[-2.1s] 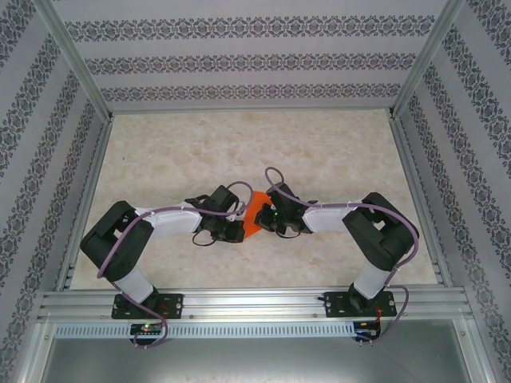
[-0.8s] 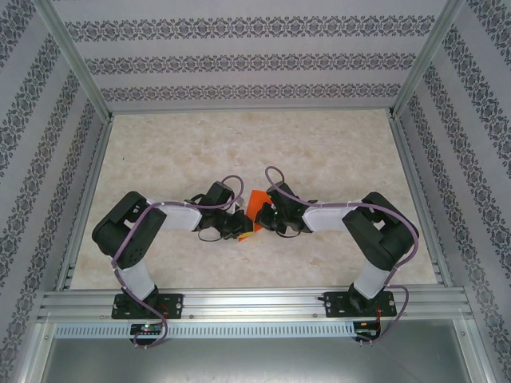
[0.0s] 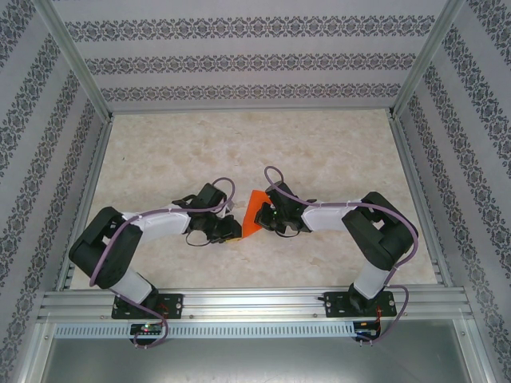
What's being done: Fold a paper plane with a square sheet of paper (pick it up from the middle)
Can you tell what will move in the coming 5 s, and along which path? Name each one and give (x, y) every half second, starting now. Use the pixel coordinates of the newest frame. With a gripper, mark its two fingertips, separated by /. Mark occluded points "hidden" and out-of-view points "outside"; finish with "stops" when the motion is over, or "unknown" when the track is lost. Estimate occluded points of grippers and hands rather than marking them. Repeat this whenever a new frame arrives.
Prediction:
robot's left gripper: (237, 239)/(241, 237) (247, 238)/(250, 236) (238, 240)/(242, 238) (246, 223)/(249, 222) (245, 229)/(248, 228) (245, 230)/(247, 229) stops
robot's right gripper: (257, 222)/(257, 222) (257, 222)/(257, 222) (256, 223)/(256, 223) (255, 223)/(256, 223) (256, 222)/(258, 223) (254, 226)/(254, 227) (253, 230)/(253, 230) (258, 224)/(259, 225) (267, 219)/(267, 219) (274, 212)/(275, 213) (257, 215)/(258, 216)

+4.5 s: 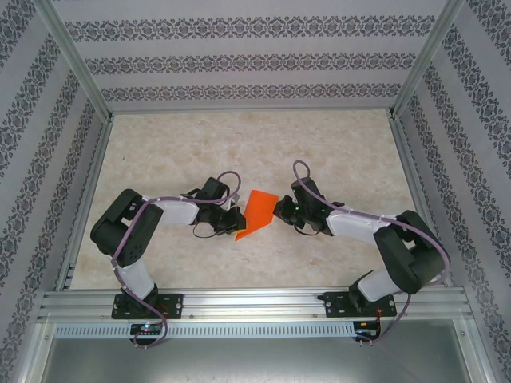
robot's left gripper: (244, 230)/(246, 229) (241, 230)/(243, 229) (241, 230)/(242, 229) (241, 230)/(242, 229) (240, 230)/(242, 229) (239, 229)/(242, 228) (236, 229)/(241, 228) (247, 228)/(250, 227) (246, 232)/(248, 231) (244, 232)/(246, 232) (237, 237)/(239, 237)
robot's right gripper: (274, 212)/(276, 213) (257, 215)/(259, 216) (251, 213)/(252, 213) (254, 213)/(255, 213) (252, 218)/(253, 219) stops

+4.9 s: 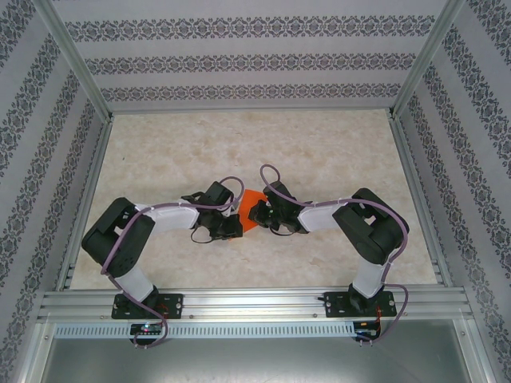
robot's left gripper: (238, 237)/(241, 236) (231, 240)/(233, 239) (235, 228)/(238, 227) (236, 234)/(238, 232) (226, 241)/(229, 240) (222, 235)/(226, 234) (227, 225)/(232, 223) (237, 224)/(241, 223) stops
robot's right gripper: (250, 218)/(251, 218) (250, 218)/(251, 218) (249, 218)/(251, 218) (249, 217)/(251, 218) (249, 217)/(251, 218) (249, 216)/(253, 218) (259, 209)/(265, 212) (259, 217)/(266, 221) (252, 216)/(260, 219) (253, 212)/(261, 215) (249, 212)/(255, 214)

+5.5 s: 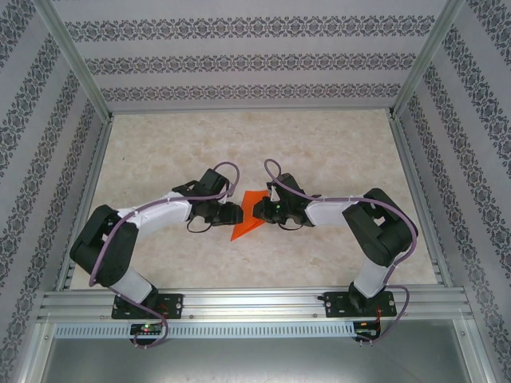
robot's left gripper: (230, 222)/(241, 220) (236, 230)/(247, 236) (236, 225)/(246, 231) (232, 229)/(242, 235) (232, 230)/(240, 236) (231, 231)/(238, 235) (233, 232)/(235, 233) stops
robot's right gripper: (252, 215)/(254, 215) (252, 214)/(254, 215) (253, 214)/(255, 215) (252, 213)/(253, 214) (252, 212)/(254, 213) (253, 208)/(255, 209) (253, 208)/(256, 209) (259, 201)/(265, 205) (266, 199)/(273, 203) (250, 210)/(258, 214) (243, 211)/(251, 214)

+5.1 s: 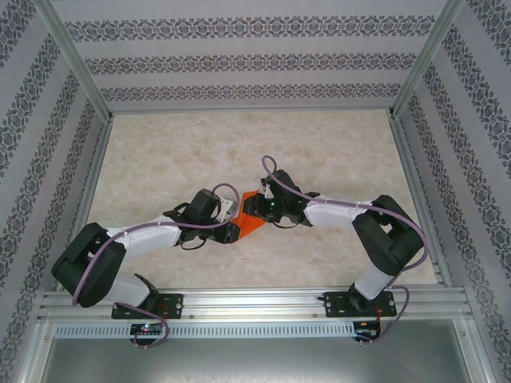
robot's right gripper: (243, 211)/(251, 214) (242, 209)/(250, 212) (242, 209)/(250, 212) (242, 209)/(250, 213) (245, 208)/(254, 212) (250, 209)/(252, 210) (239, 213)/(241, 214) stops

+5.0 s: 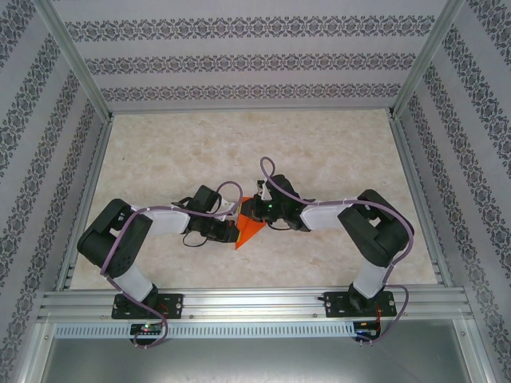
robot's left gripper: (239, 239)/(239, 239) (238, 239)/(241, 239) (236, 243)/(236, 243) (235, 243)/(236, 243) (236, 243)/(236, 243) (236, 243)/(237, 243) (234, 244)/(236, 244) (233, 240)/(238, 240) (234, 242)/(236, 242) (235, 244)/(236, 244) (232, 247)/(232, 247)

